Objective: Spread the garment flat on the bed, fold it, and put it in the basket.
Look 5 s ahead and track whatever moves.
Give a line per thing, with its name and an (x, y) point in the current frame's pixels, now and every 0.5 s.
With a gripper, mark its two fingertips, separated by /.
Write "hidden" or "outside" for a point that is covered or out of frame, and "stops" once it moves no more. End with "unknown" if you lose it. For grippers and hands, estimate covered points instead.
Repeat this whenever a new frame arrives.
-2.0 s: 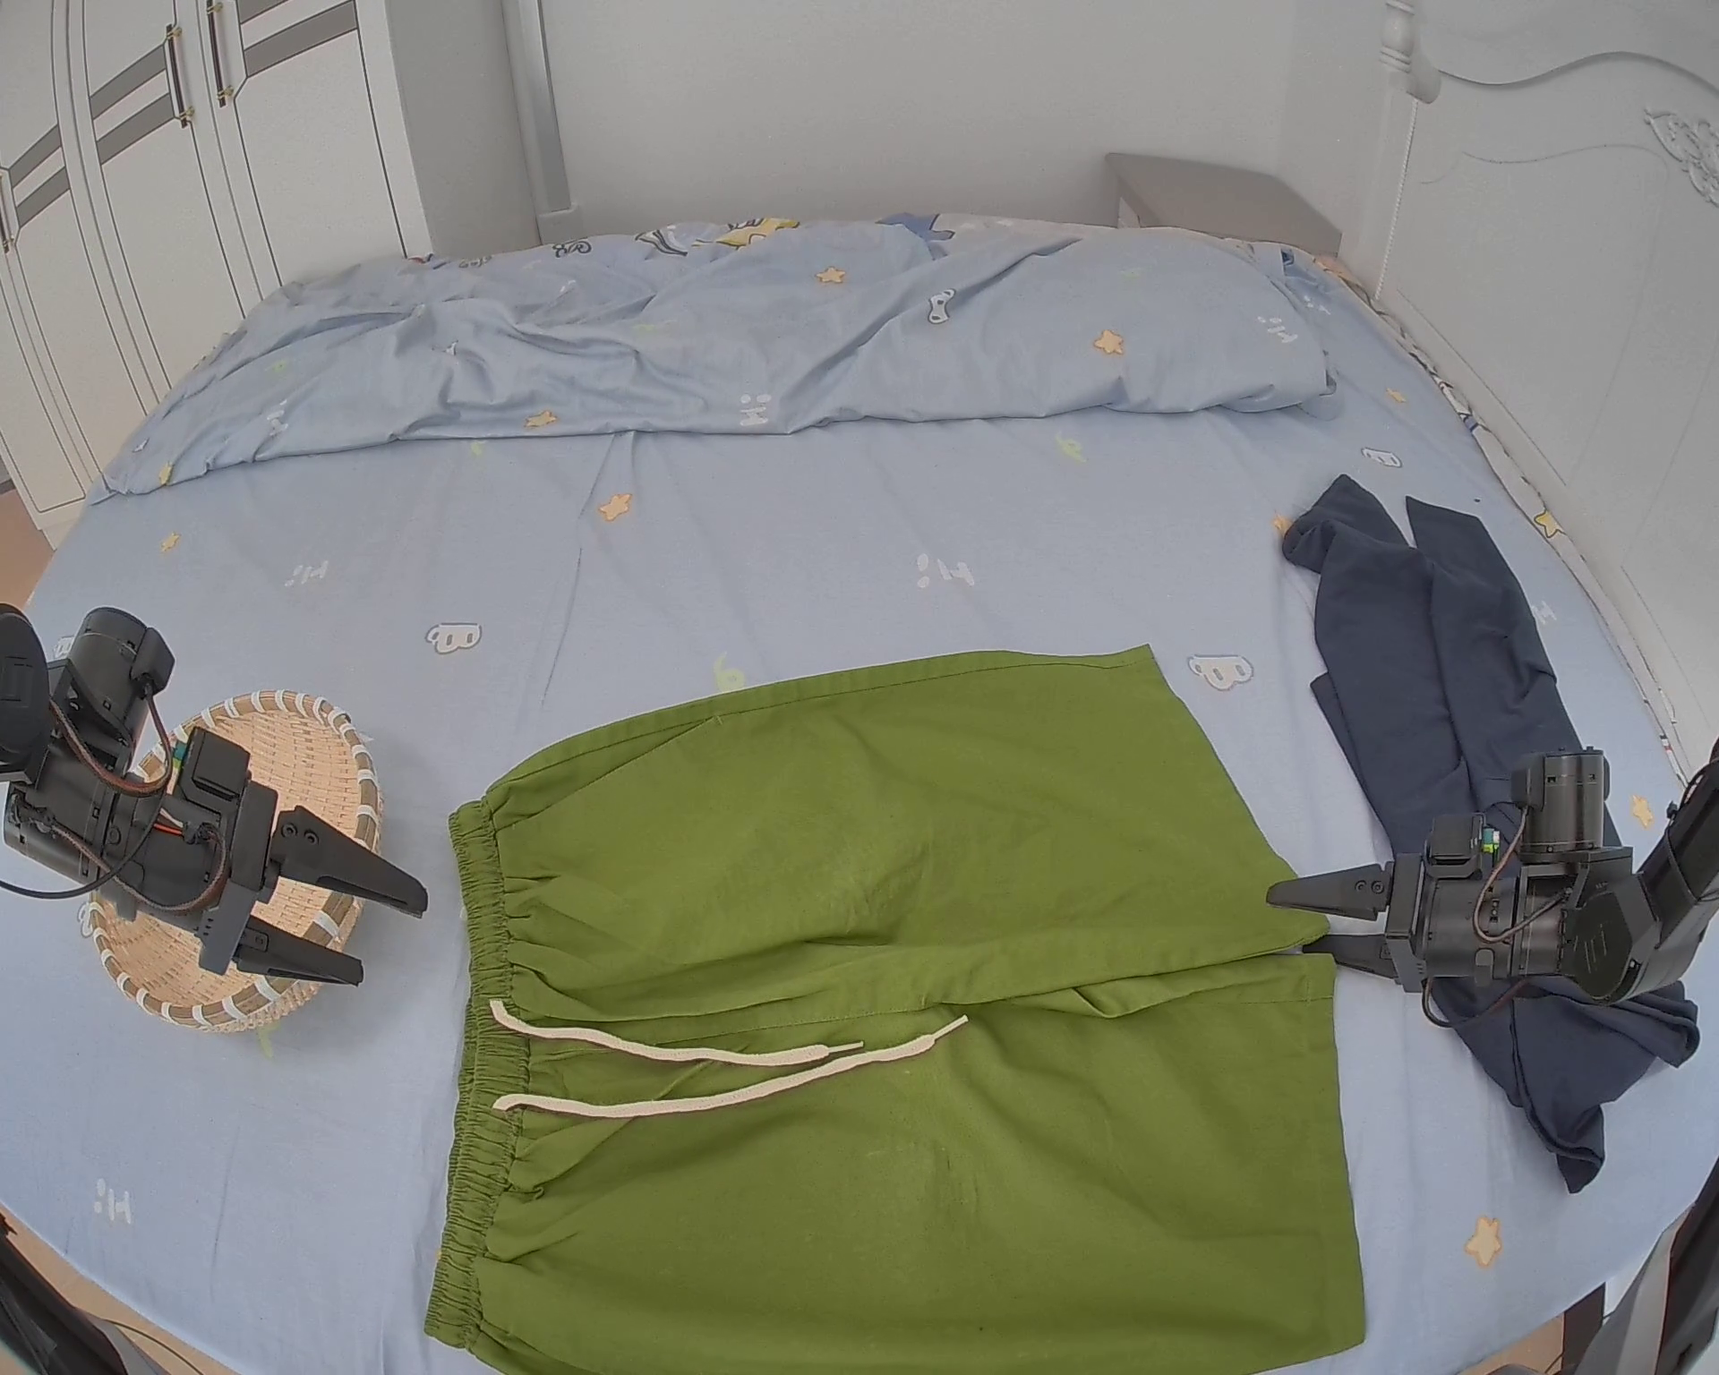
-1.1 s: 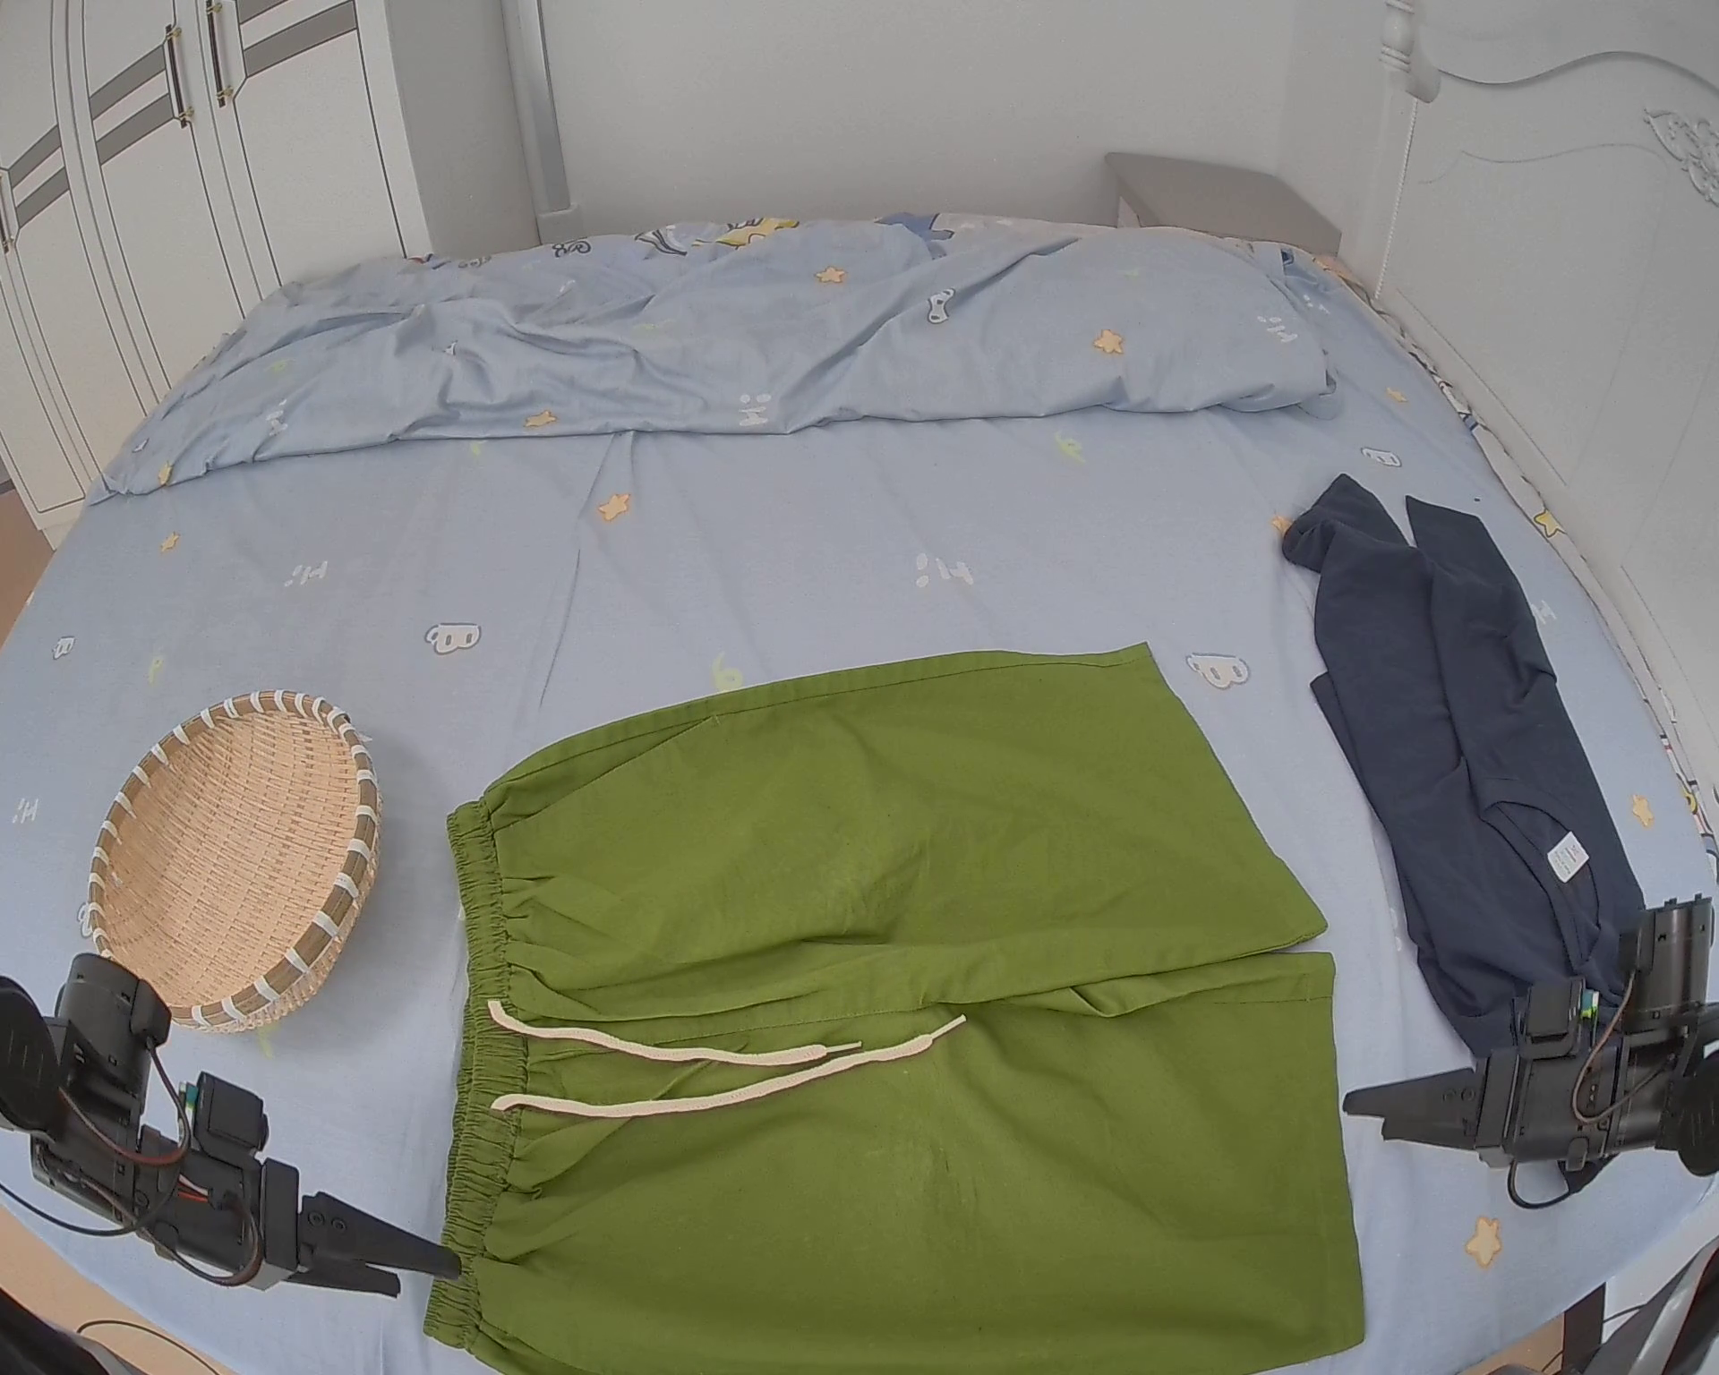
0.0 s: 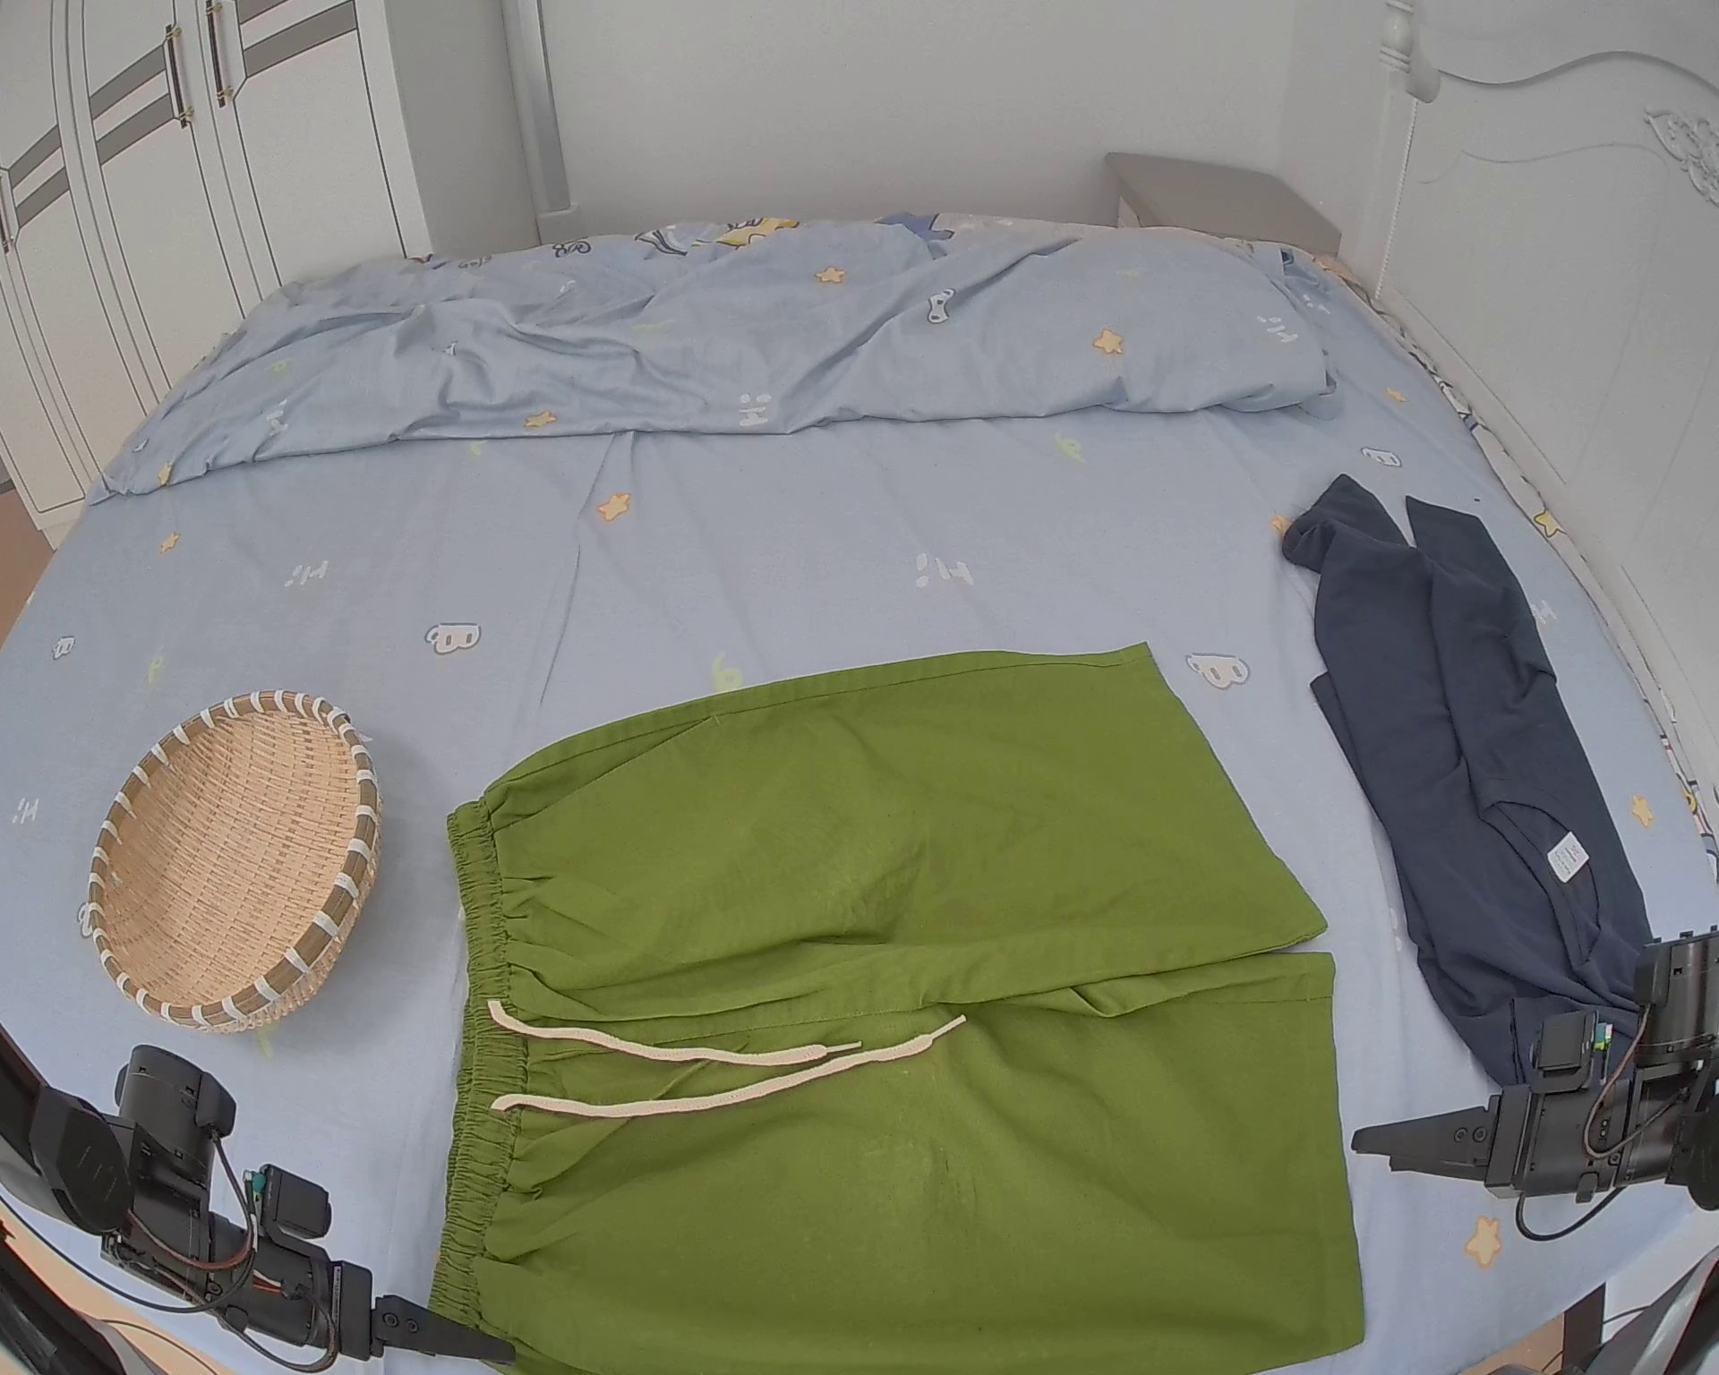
green shorts: (892, 1031) (892, 1031) (892, 1031) (889, 1034) (889, 1034) (889, 1034) (889, 1034) (889, 1034) (889, 1034) (892, 1034) (881, 983)
robot's left gripper: (430, 1336)/(501, 1343) (445, 1316)/(503, 1323) (464, 1325)/(471, 1326) (447, 1333)/(454, 1332) (447, 1331)/(453, 1331) (447, 1330)/(454, 1330) (447, 1331)/(453, 1331) (442, 1326)/(449, 1326) (431, 1315)/(437, 1314) (422, 1292)/(428, 1287) (375, 1155)/(380, 1147)
robot's right gripper: (1349, 1143)/(1385, 1158) (1349, 1145)/(1385, 1161) (1347, 1159)/(1384, 1171) (1321, 1268)/(1364, 1271) (1307, 1301)/(1364, 1299) (1278, 1346)/(1345, 1328) (1261, 1346)/(1323, 1328) (1293, 1340)/(1302, 1338) (1312, 1340)/(1319, 1338) (1321, 1337)/(1327, 1335) (1359, 1153)/(1364, 1154)

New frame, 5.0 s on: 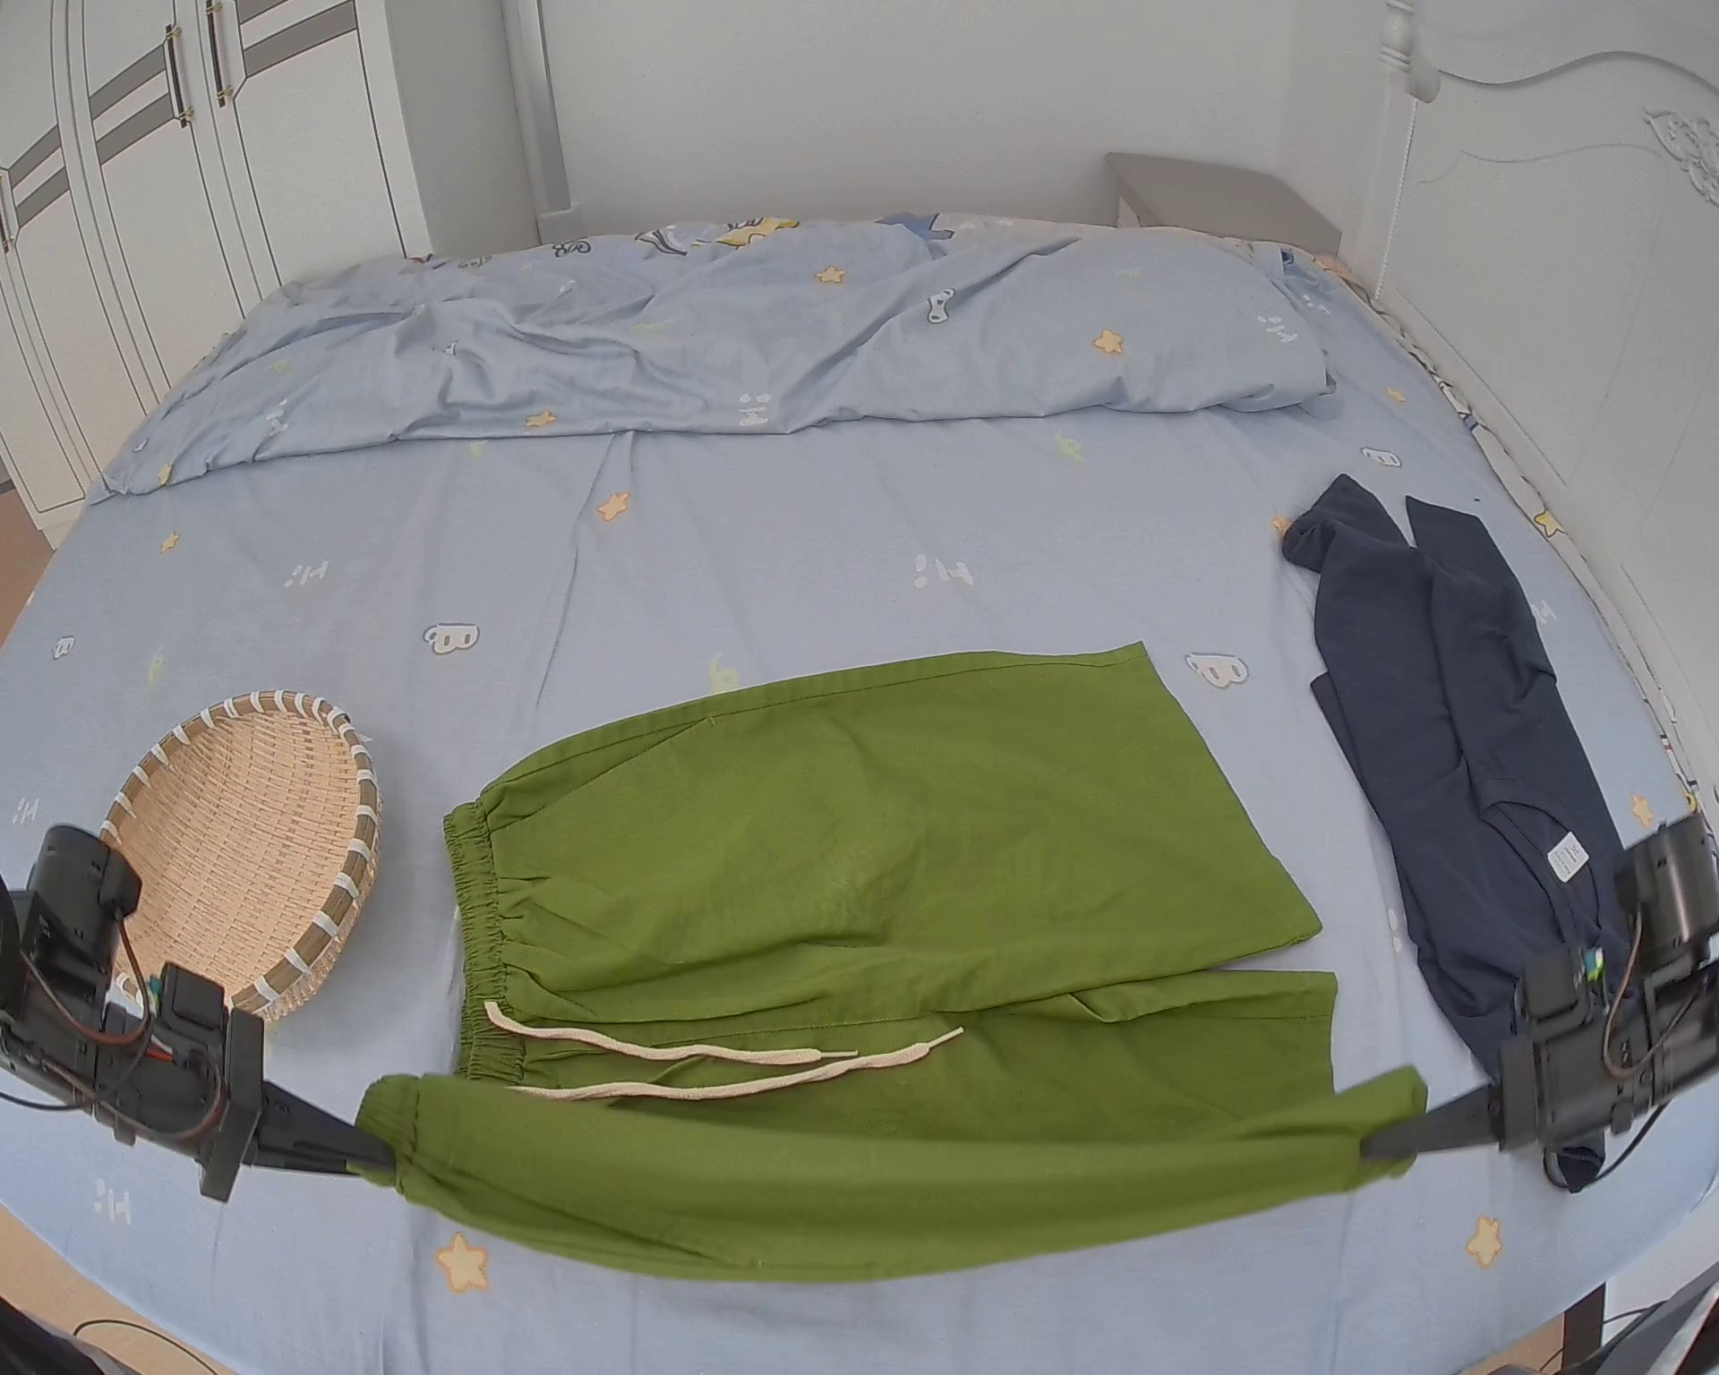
green shorts: (881, 983) (902, 867) (908, 838) (896, 830) (886, 834) (878, 847) stops
robot's left gripper: (375, 1155)/(380, 1147) (375, 904)/(381, 893) (393, 820)/(399, 808) (395, 810)/(400, 798) (409, 823)/(414, 811) (415, 835)/(421, 824) (405, 881)/(461, 769) (460, 881)/(527, 760) (497, 813)/(552, 697) (479, 759)/(523, 643) (468, 811)/(518, 702)
robot's right gripper: (1359, 1153)/(1364, 1154) (1389, 790)/(1393, 796) (1303, 614)/(1309, 622) (1242, 579)/(1248, 587) (1215, 591)/(1222, 598) (1186, 614)/(1192, 621) (1157, 617)/(1217, 677) (1151, 645)/(1210, 706) (1130, 647)/(1191, 706) (1133, 651)/(1193, 708) (1160, 670)/(1218, 726)

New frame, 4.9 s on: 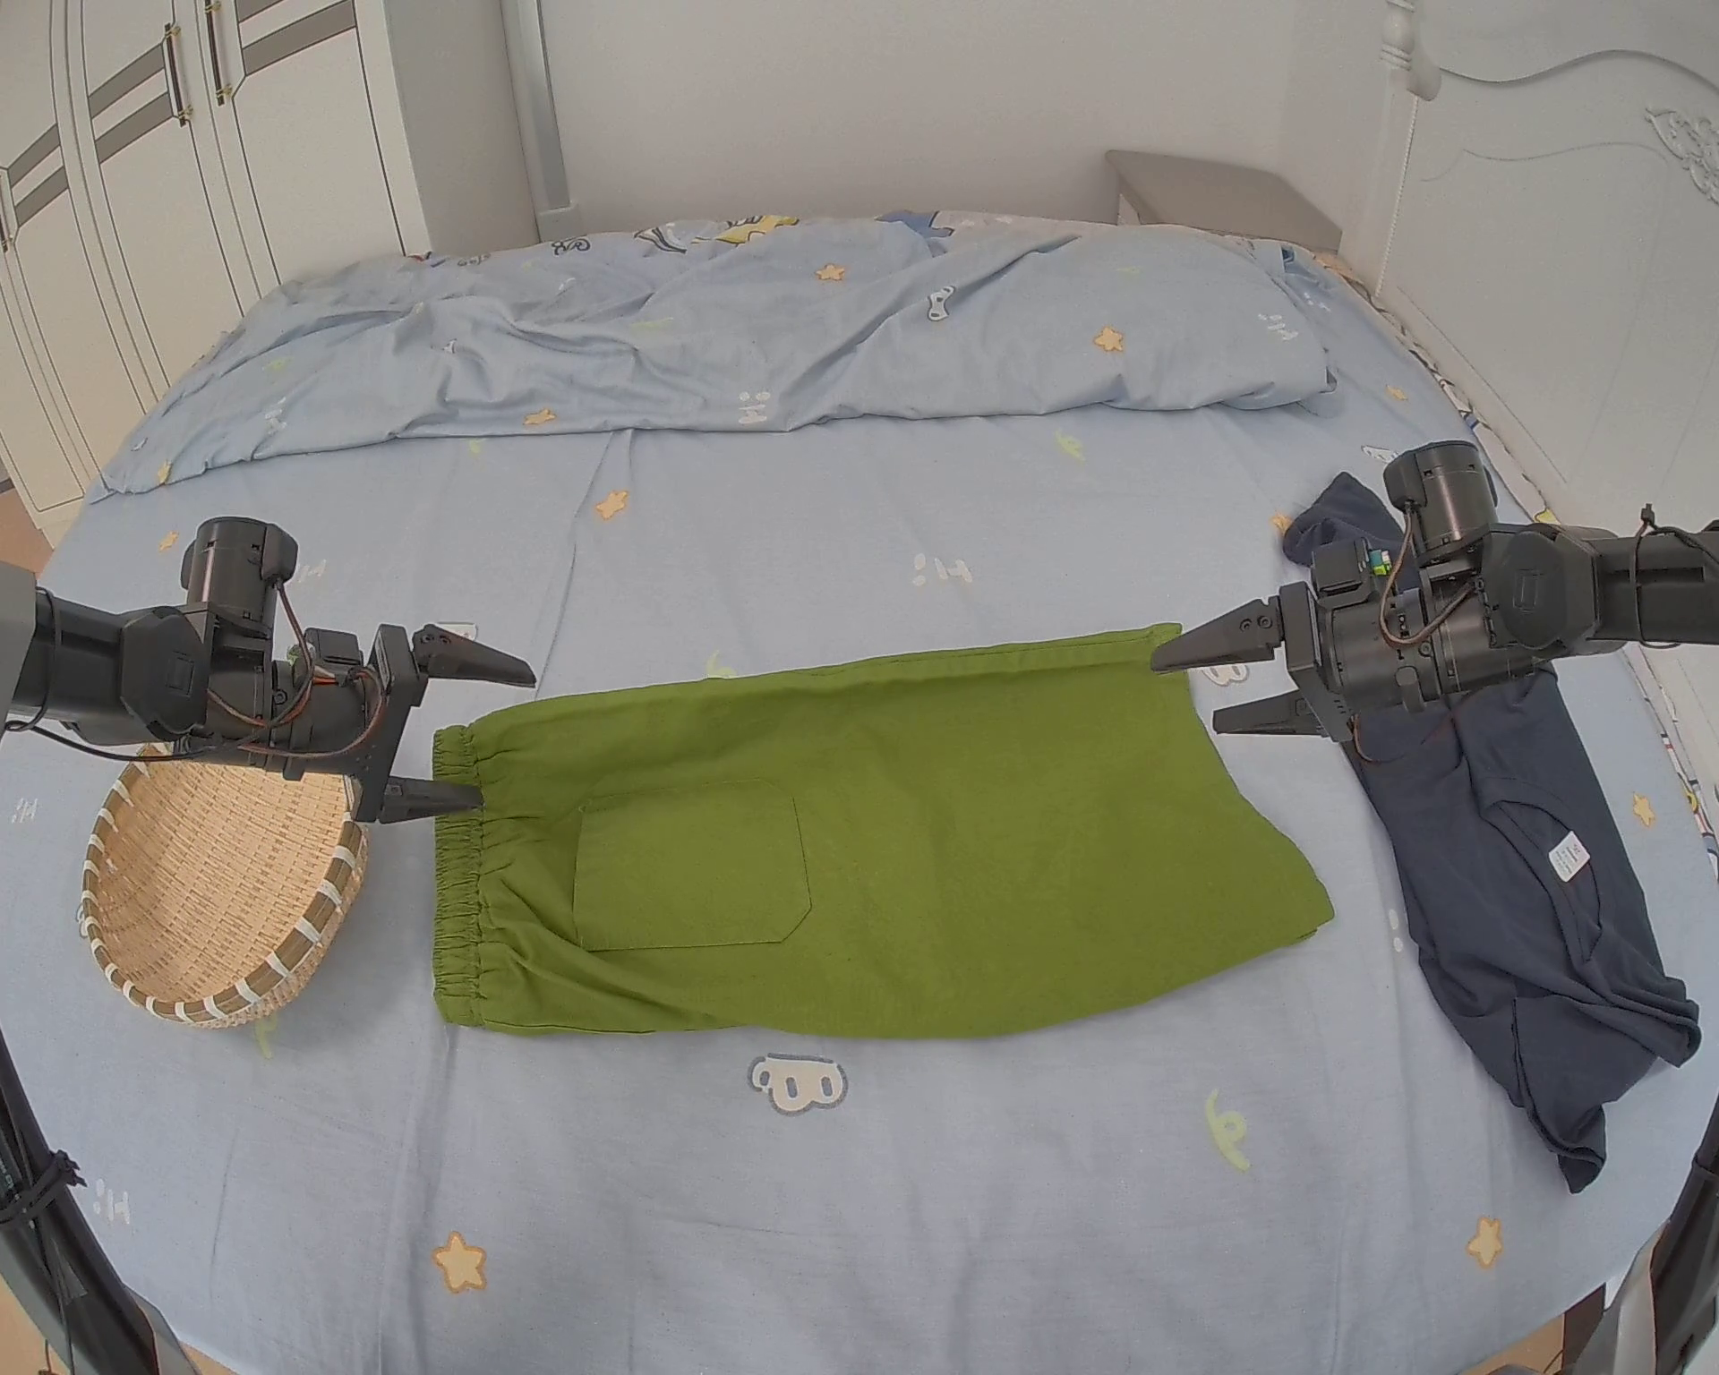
robot's left gripper: (472, 786)/(519, 673) (457, 916)/(510, 833) (419, 954)/(474, 904) (453, 969)/(511, 923) (446, 961)/(510, 923) (478, 953)/(542, 914) (494, 923)/(504, 916) (475, 908)/(485, 901) stops
robot's right gripper: (1149, 668)/(1209, 724) (1209, 674)/(1259, 725) (1236, 691)/(1282, 740) (1240, 699)/(1286, 748) (1237, 705)/(1284, 753) (1237, 707)/(1283, 755) (1245, 700)/(1291, 749) (1237, 761)/(1287, 807) (1225, 840)/(1278, 883) (1184, 850)/(1228, 900) (1225, 860)/(1227, 865)

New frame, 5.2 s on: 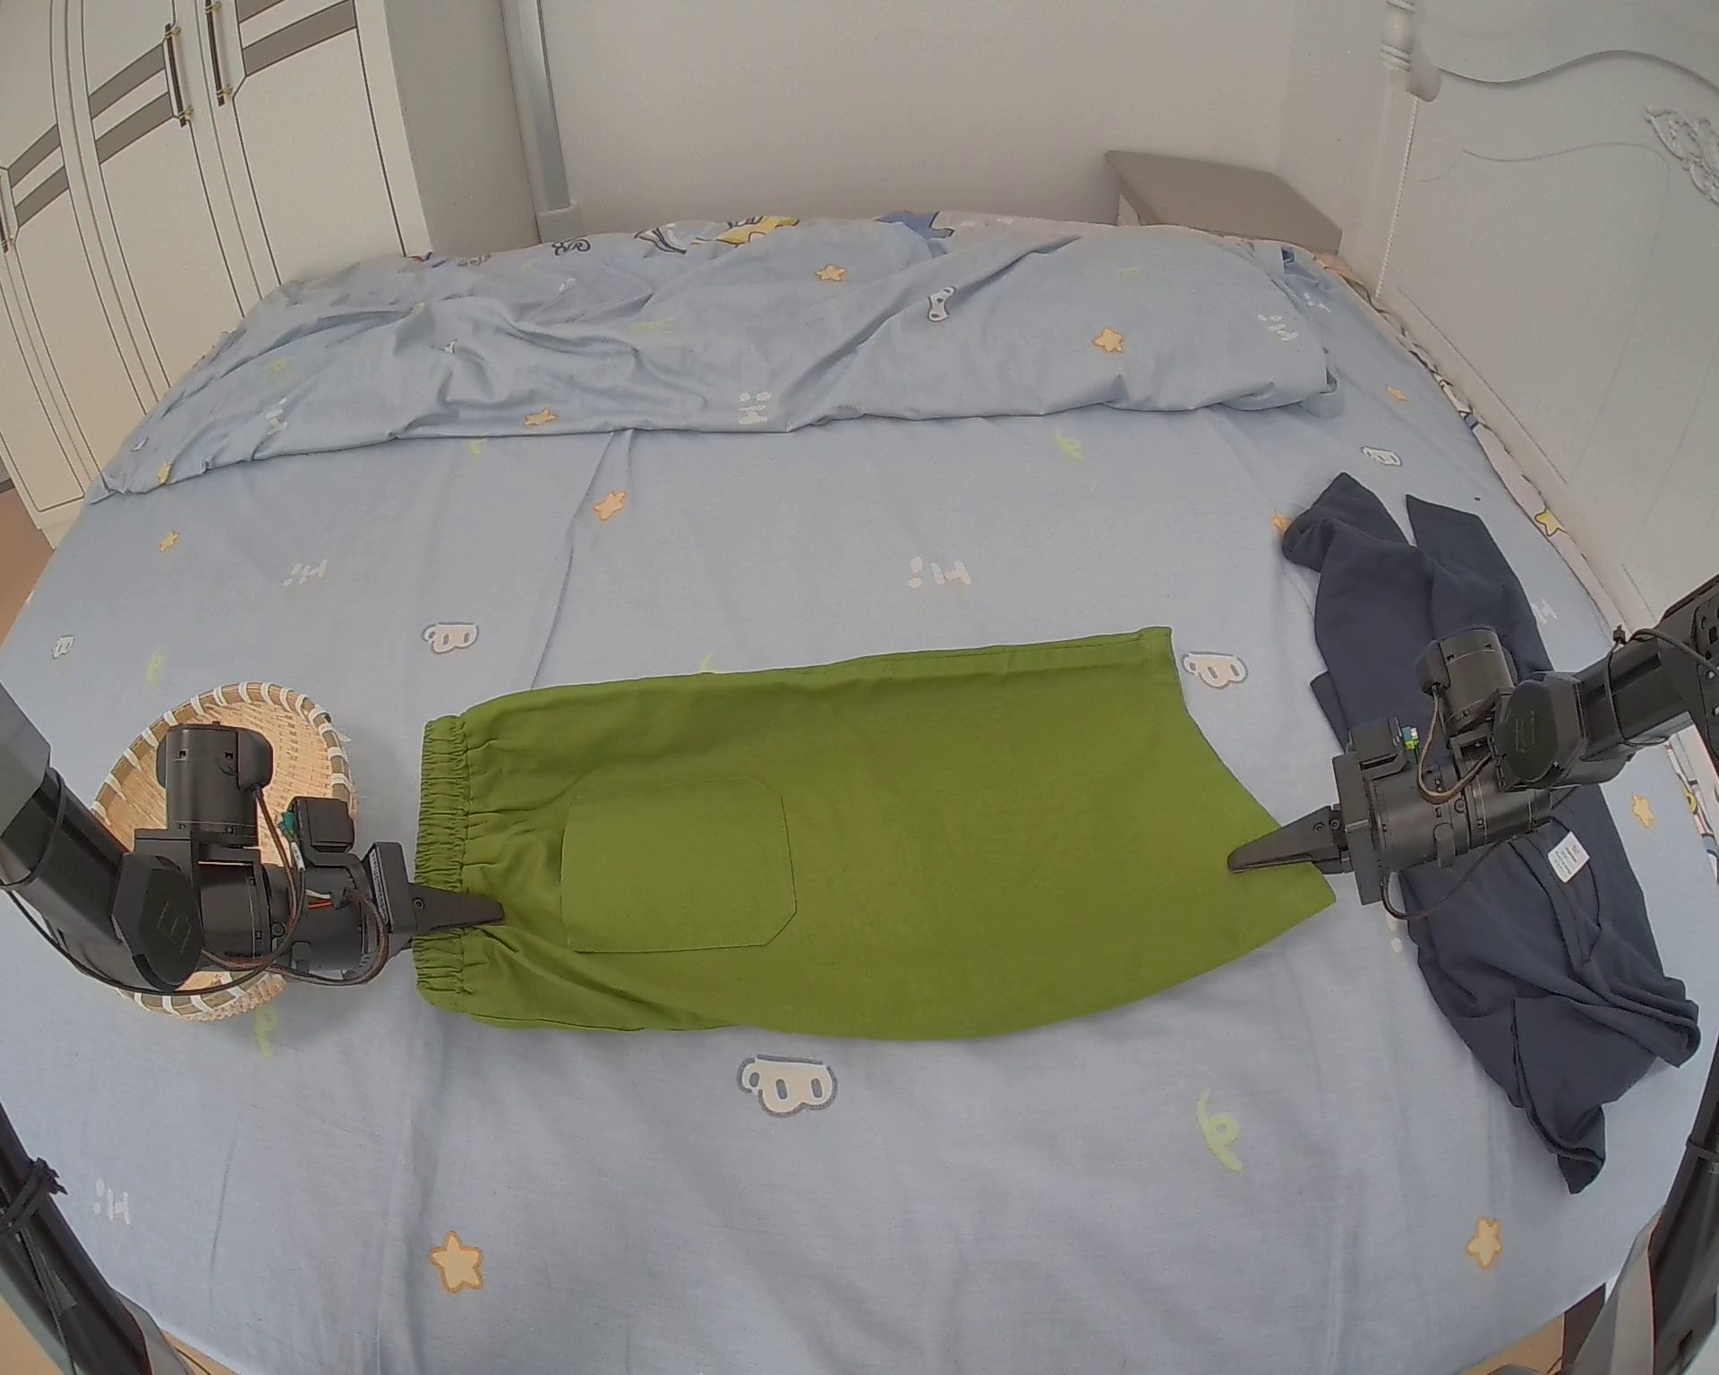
green shorts: (859, 843) (857, 900) (859, 1069) (843, 1168) (817, 1177) (763, 1152) (727, 1135) (732, 1127) (785, 1125) (901, 1132) (934, 1147)
robot's left gripper: (479, 911)/(488, 903) (454, 967)/(464, 957) (424, 1114)/(433, 1108) (395, 1211)/(404, 1208) (386, 1213)/(396, 1210) (324, 1145)/(335, 1144) (253, 1054)/(264, 1052) (346, 1047)/(360, 1052) (523, 1050)/(542, 1069) (828, 1114)/(855, 1138) (1017, 1202)/(1044, 1225)
robot's right gripper: (1225, 863)/(1228, 869) (1269, 899)/(1272, 905) (1305, 1125)/(1307, 1128) (1303, 1238)/(1305, 1238) (1292, 1221)/(1324, 1220) (1339, 1028)/(1373, 1028) (1348, 967)/(1380, 961) (1342, 980)/(1376, 970) (1318, 1011)/(1362, 991) stops

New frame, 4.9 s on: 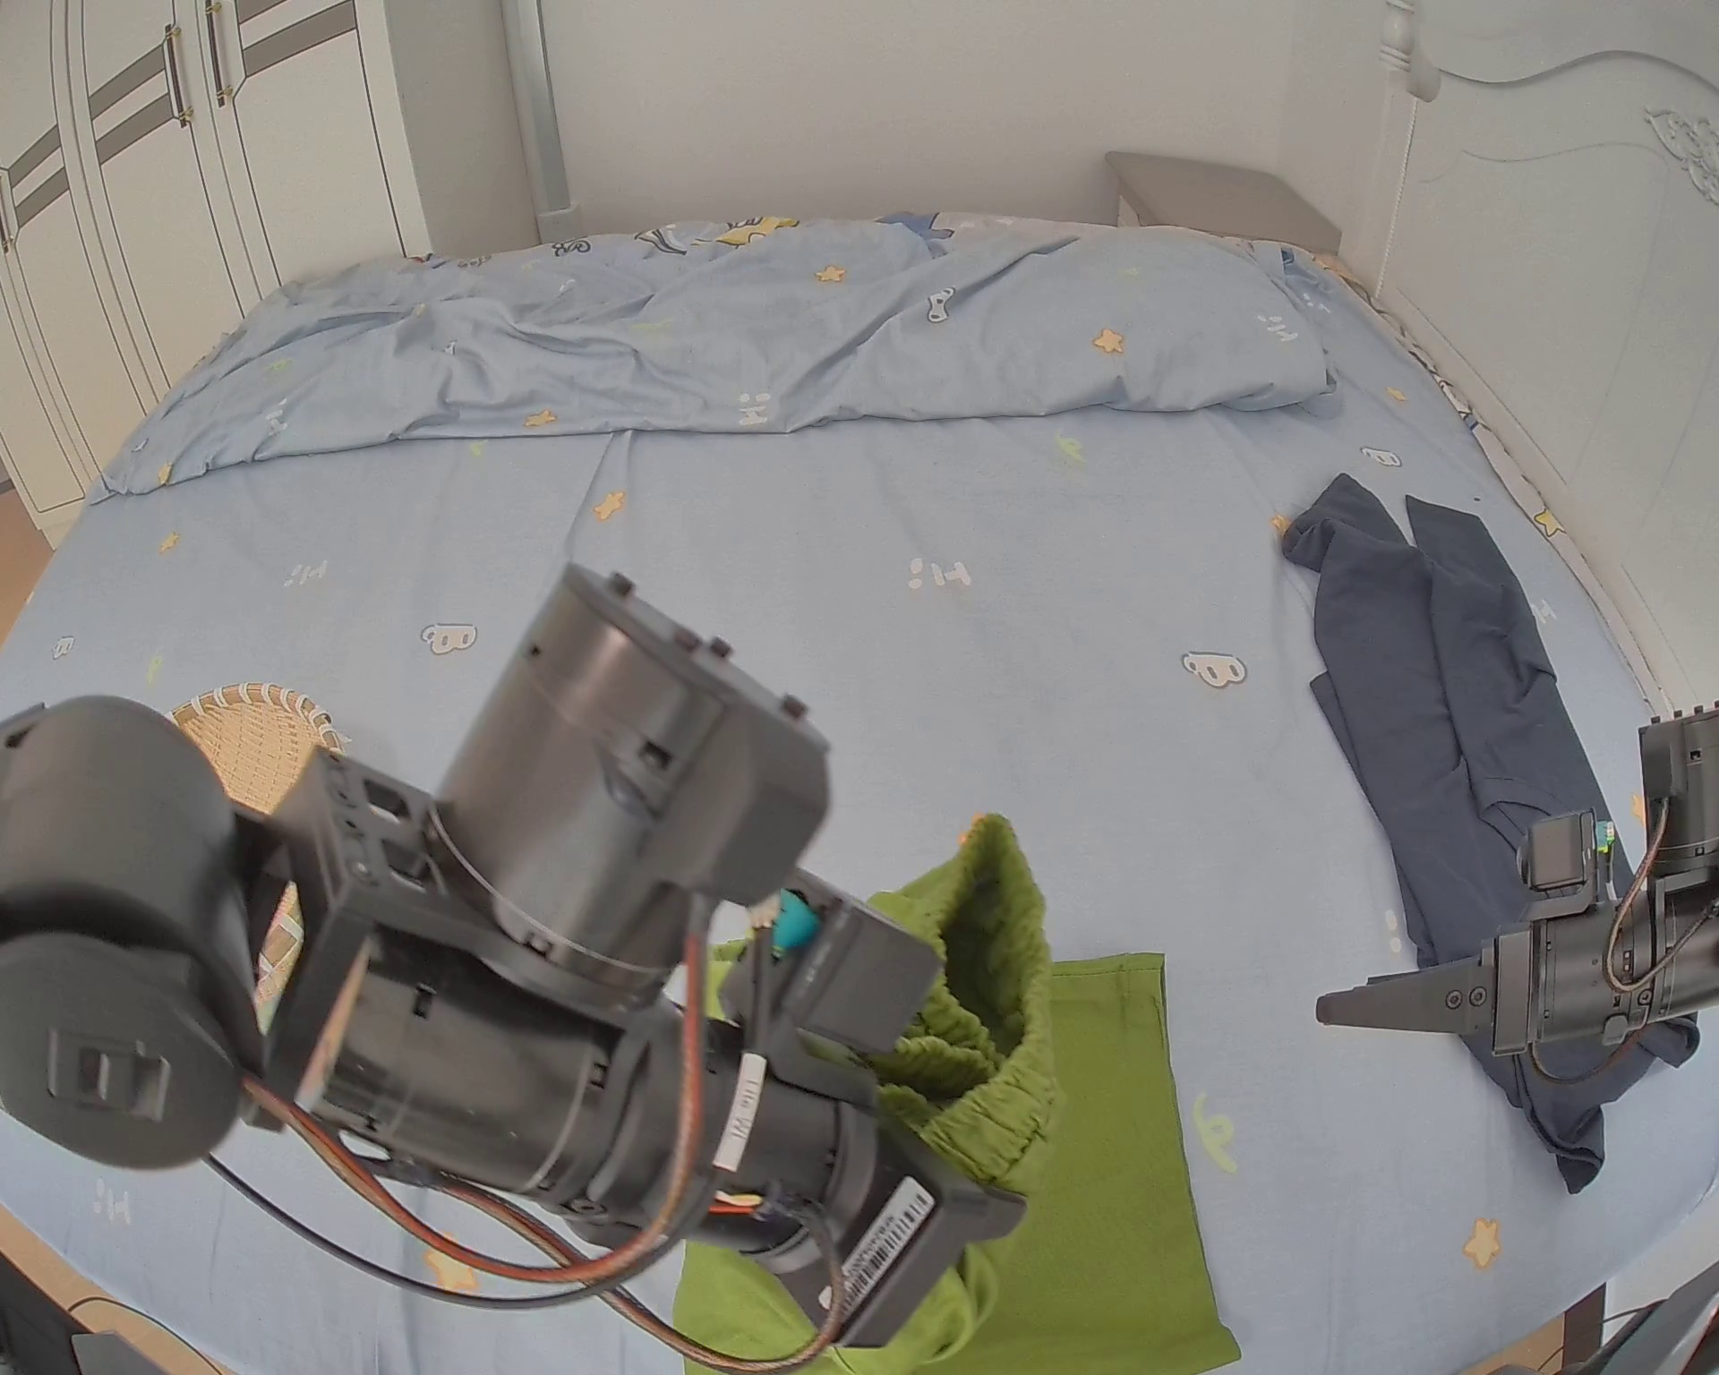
green shorts: (929, 1144) (951, 1157) (970, 1176) (970, 1176) (970, 1176) (970, 1176) (972, 1176) (975, 1176) (962, 1155) (907, 1095) (852, 1035)
wicker basket: (215, 851) (215, 851) (215, 851) (215, 851) (215, 851) (215, 851) (215, 851) (215, 851) (215, 851) (245, 858) (276, 866)
robot's left gripper: (986, 1171)/(1013, 1195) (1073, 1218)/(1104, 1242) (1111, 1083)/(1303, 1171) (843, 889)/(990, 859) (684, 1061)/(778, 1052) (751, 1161)/(849, 1165) (793, 1178)/(893, 1178) (837, 1182)/(918, 1173) (867, 1136)/(877, 1133) (812, 1014)/(822, 1008) (749, 908)/(759, 902)
robot's right gripper: (1314, 1012)/(1361, 993) (1311, 1016)/(1358, 997) (1305, 1021)/(1353, 1002) (1245, 1088)/(1288, 1036) (1060, 1206)/(1113, 1119) (1076, 1207)/(1142, 1149) (1100, 1163)/(1165, 1121) (1099, 1160)/(1165, 1121) (1129, 929)/(1188, 932) (1186, 806)/(1239, 834) (1187, 801)/(1240, 829)

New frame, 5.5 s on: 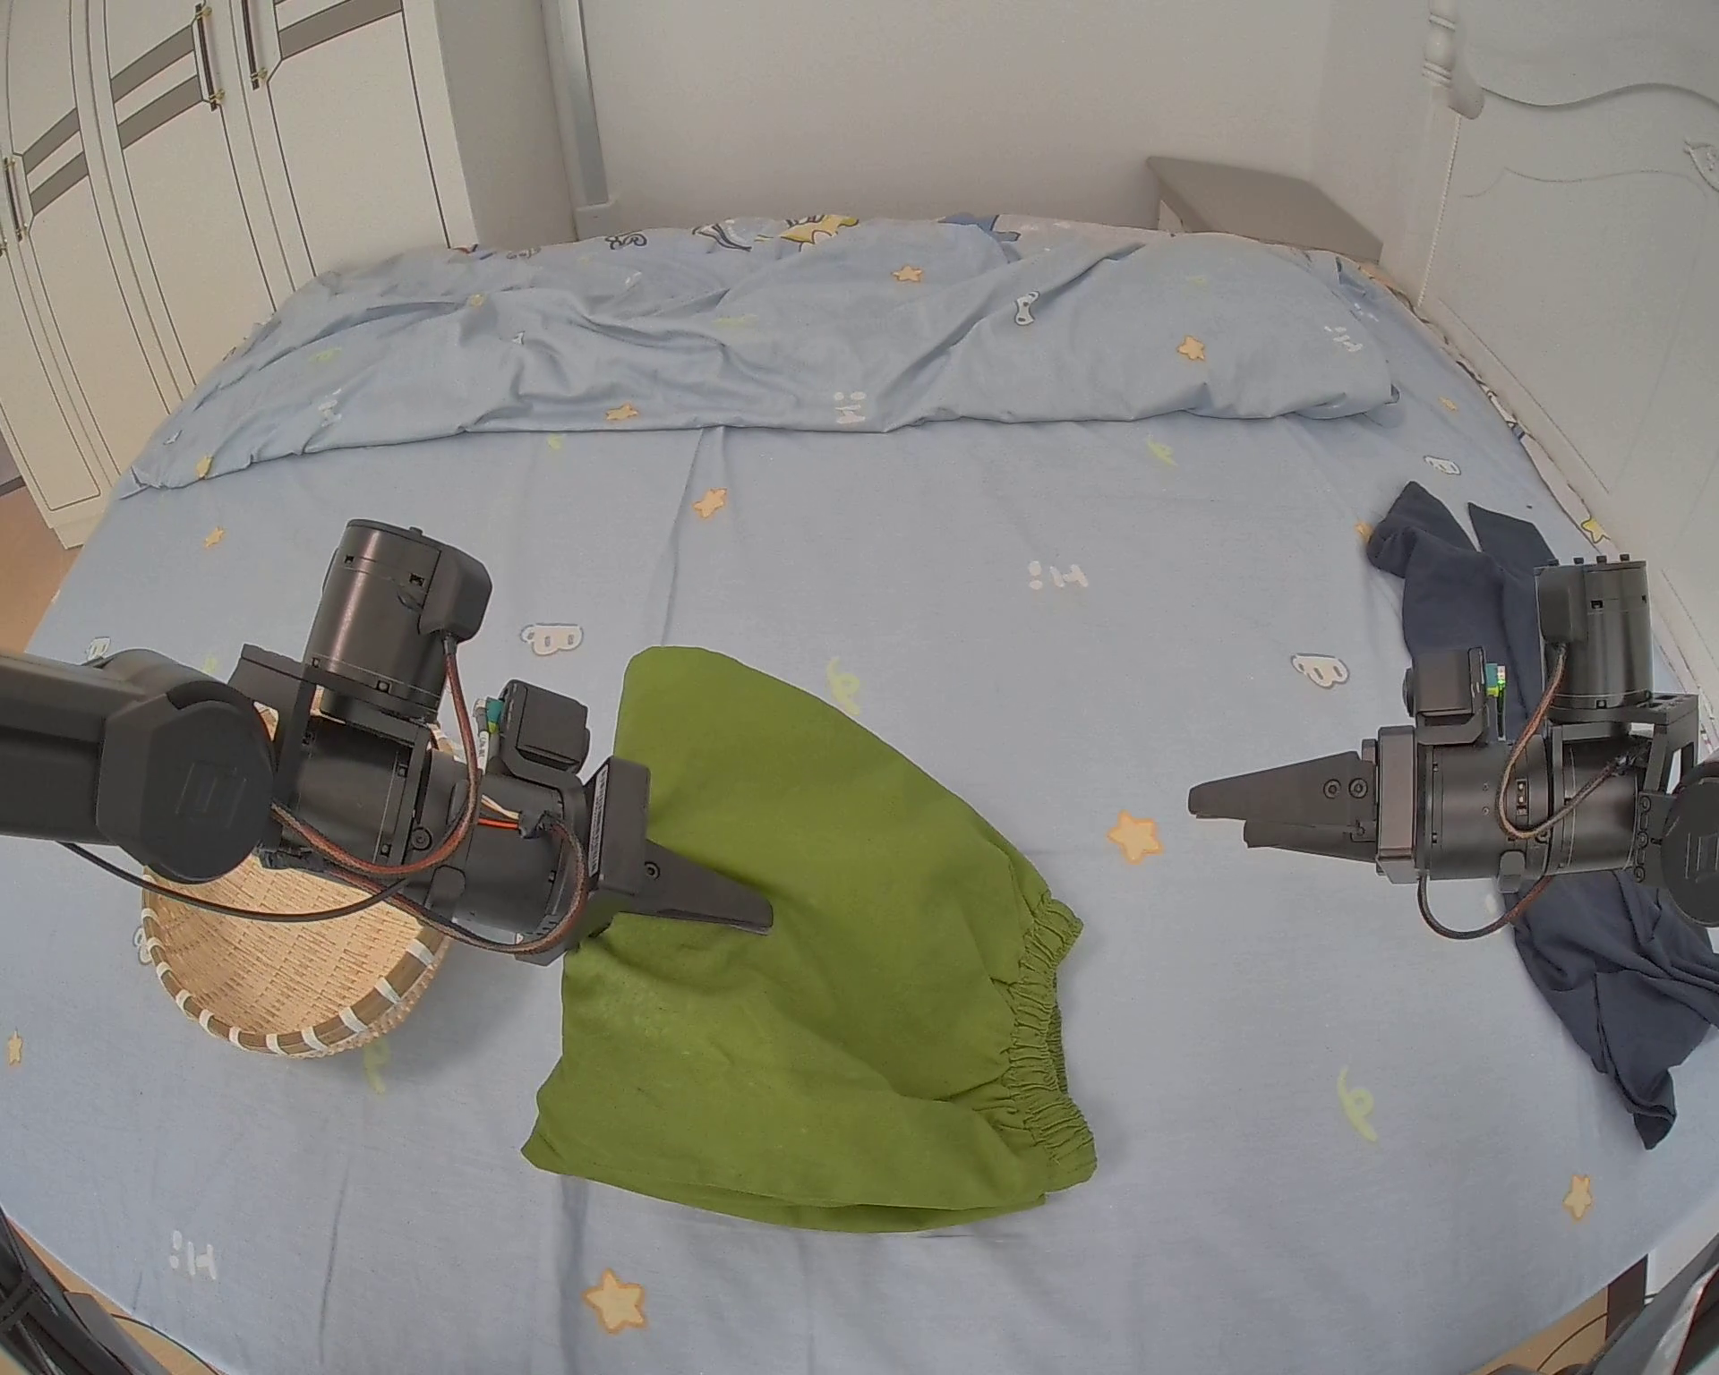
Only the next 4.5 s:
green shorts: (798, 975) (779, 977) (747, 811) (518, 677) (443, 782) (457, 859) (434, 857) (451, 859) stops
wicker basket: (306, 873) (406, 886) stops
robot's left gripper: (749, 904)/(759, 898) (740, 920)/(750, 917) (722, 743)/(732, 741) (449, 546)/(455, 541) (331, 639)/(336, 632) (315, 773)/(320, 766) (338, 840)/(344, 835) (345, 872)/(407, 838) (275, 800)/(372, 757) (225, 756)/(336, 722)
robot's right gripper: (1186, 805)/(1238, 832) (1190, 802)/(1243, 828) (1187, 807)/(1242, 831) (1188, 808)/(1242, 832) (1185, 822)/(1239, 841) (1165, 855)/(1220, 865) (1164, 861)/(1219, 867) (1165, 867)/(1220, 871) (1167, 859)/(1221, 863) (1258, 843)/(1300, 835)

